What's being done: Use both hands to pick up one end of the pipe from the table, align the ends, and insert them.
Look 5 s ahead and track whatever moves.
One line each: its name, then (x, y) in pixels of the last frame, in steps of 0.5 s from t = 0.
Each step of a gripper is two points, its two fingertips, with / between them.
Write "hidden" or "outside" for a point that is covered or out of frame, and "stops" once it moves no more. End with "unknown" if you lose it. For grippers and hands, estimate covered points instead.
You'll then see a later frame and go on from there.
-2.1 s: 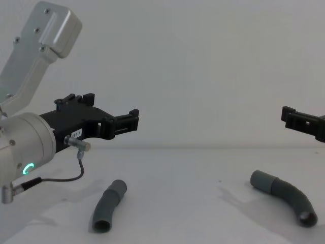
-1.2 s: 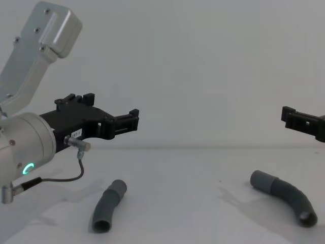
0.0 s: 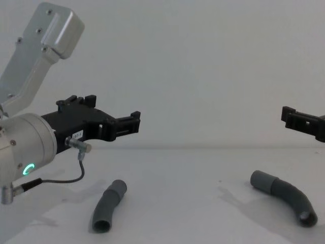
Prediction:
robot's left gripper: (95, 99)/(137, 116) (104, 116)/(144, 135) (91, 142)/(133, 157) (81, 161)/(123, 176) (70, 174)/(112, 190) (68, 178)/(110, 194) (79, 177)/(121, 192) (87, 178)/(129, 192) (91, 180)/(133, 192) (92, 180)/(135, 191) (88, 184)/(130, 196)

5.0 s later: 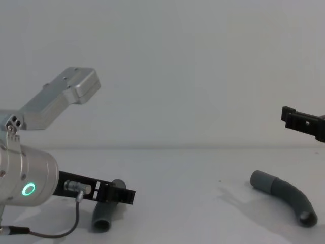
robot's left gripper: (88, 184)/(130, 196) (91, 188)/(132, 199) (96, 192)/(131, 202) (102, 195)/(126, 201) (104, 195)/(123, 201) stops
robot's right gripper: (285, 112)/outside (285, 112)/outside (285, 112)/outside (285, 112)/outside (284, 112)/outside (271, 130)/(315, 120) (253, 166)/(292, 148) (260, 186)/(293, 165) (269, 195)/(301, 175) (267, 201)/(298, 183) (266, 203)/(298, 187)

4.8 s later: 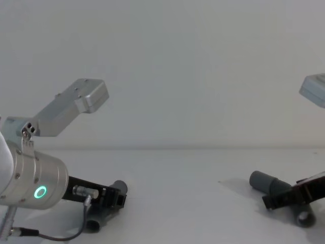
gray hose with white connector: (107, 204) (107, 204) (107, 204) (107, 204) (107, 204) (107, 204) (107, 204) (107, 204) (107, 194) (107, 176) (107, 157)
gray hose with socket cuff: (286, 194) (286, 194) (286, 195) (286, 195) (286, 195) (285, 196) (285, 197) (285, 197) (288, 187) (292, 168) (295, 149)
robot's left gripper: (105, 196)/(121, 201) (105, 197)/(120, 201) (105, 197)/(120, 201) (105, 197)/(120, 201) (105, 197)/(121, 201) (105, 196)/(121, 201) (105, 196)/(121, 201) (105, 196)/(121, 201) (105, 196)/(121, 200) (107, 177)/(122, 181) (111, 145)/(125, 151)
robot's right gripper: (266, 202)/(298, 186) (265, 205)/(298, 189) (267, 205)/(293, 193) (269, 205)/(291, 194) (271, 205)/(290, 196) (273, 205)/(289, 197) (275, 204)/(288, 198) (277, 203)/(287, 198) (277, 203)/(287, 198) (281, 184)/(291, 179) (286, 149)/(296, 143)

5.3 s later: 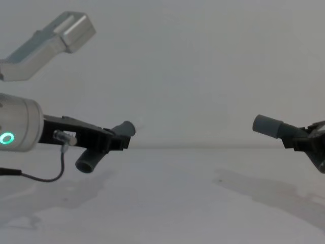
gray hose with white connector: (107, 144) (107, 134) (109, 133) (110, 138) (112, 143) (117, 146) (121, 146) (126, 147) (130, 148) (130, 148) (127, 149)
gray hose with socket cuff: (295, 138) (289, 138) (282, 140) (272, 139) (263, 138) (258, 143) (256, 146) (256, 148) (257, 151) (257, 154) (257, 156)
robot's left gripper: (114, 134)/(127, 140) (117, 124)/(128, 131) (122, 123)/(129, 131) (127, 131)/(130, 141) (131, 137)/(132, 148) (136, 139)/(136, 150) (140, 140)/(140, 151) (145, 142)/(145, 153) (149, 142)/(149, 153) (148, 144)/(148, 154) (145, 144)/(144, 154)
robot's right gripper: (285, 141)/(294, 135) (279, 143)/(285, 135) (271, 150)/(274, 139) (259, 146)/(259, 133) (248, 146)/(248, 133) (243, 151)/(243, 138) (240, 155)/(241, 142) (240, 156)/(240, 142) (239, 159)/(240, 146) (240, 162)/(240, 149) (239, 164)/(239, 151)

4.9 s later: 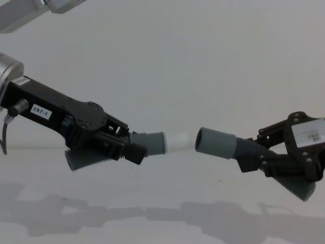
gray hose with white connector: (127, 148) (126, 150) (128, 150) (130, 150) (130, 150) (130, 150) (130, 150) (129, 152) (127, 154) (126, 158) (125, 161)
gray hose with socket cuff: (257, 155) (256, 157) (254, 159) (252, 160) (251, 160) (250, 160) (249, 162) (247, 164) (246, 166) stops
robot's left gripper: (145, 144)/(145, 154) (144, 145)/(144, 155) (146, 145)/(145, 156) (150, 145)/(149, 156) (151, 146)/(150, 157) (148, 144)/(147, 155) (149, 145)/(148, 155) (147, 147)/(146, 158) (145, 149)/(144, 161) (145, 154)/(143, 166) (142, 157)/(140, 170)
robot's right gripper: (239, 163)/(239, 150) (238, 166)/(238, 153) (236, 168)/(236, 155) (235, 169)/(234, 156) (234, 168)/(234, 155) (233, 167)/(233, 154) (232, 171)/(231, 157) (230, 173)/(229, 158) (229, 177)/(228, 162) stops

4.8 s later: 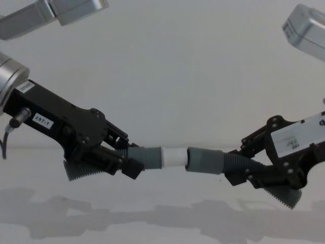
gray hose with white connector: (125, 161) (124, 162) (125, 165) (123, 166) (121, 165) (120, 165) (117, 166) (116, 168) (116, 170) (118, 171) (120, 172)
gray hose with socket cuff: (245, 167) (245, 168) (246, 169) (244, 170) (243, 170) (243, 172) (242, 173) (240, 173) (239, 173) (237, 172) (236, 172)
robot's left gripper: (143, 156)/(142, 169) (142, 158)/(140, 171) (144, 161)/(142, 174) (141, 163)/(139, 177) (139, 161)/(137, 174) (138, 161)/(137, 174) (134, 163)/(133, 176) (133, 164)/(132, 178) (134, 167)/(132, 180) (135, 168)/(134, 182) (137, 168)/(135, 181)
robot's right gripper: (228, 178)/(226, 163) (227, 179)/(225, 164) (225, 182)/(224, 167) (223, 182)/(221, 168) (223, 183)/(221, 169) (223, 185)/(221, 171) (222, 186)/(220, 172) (221, 187)/(219, 173) (219, 187)/(217, 173) (216, 186)/(215, 172) (214, 186)/(212, 172)

